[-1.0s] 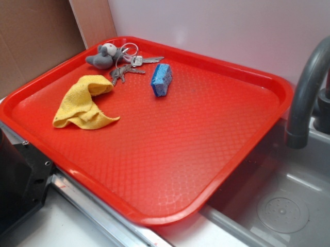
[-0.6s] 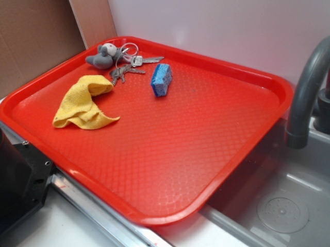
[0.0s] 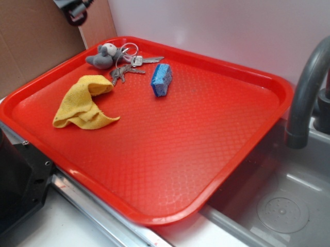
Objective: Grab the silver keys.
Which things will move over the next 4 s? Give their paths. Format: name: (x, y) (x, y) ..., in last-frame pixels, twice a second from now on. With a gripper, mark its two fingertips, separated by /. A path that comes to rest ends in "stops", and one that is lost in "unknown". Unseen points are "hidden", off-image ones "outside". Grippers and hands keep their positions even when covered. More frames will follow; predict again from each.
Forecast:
silver keys: (131, 67) (131, 67) (131, 67) (131, 67) (131, 67) (131, 67) (127, 66) (109, 30) (112, 6)
robot's right gripper: outside/(81, 14) outside/(89, 21) (74, 8)/(94, 34) (102, 45)/(116, 70) (117, 48)/(131, 72) (121, 53)/(128, 66) (115, 51)/(119, 57) (81, 7)/(86, 13) outside

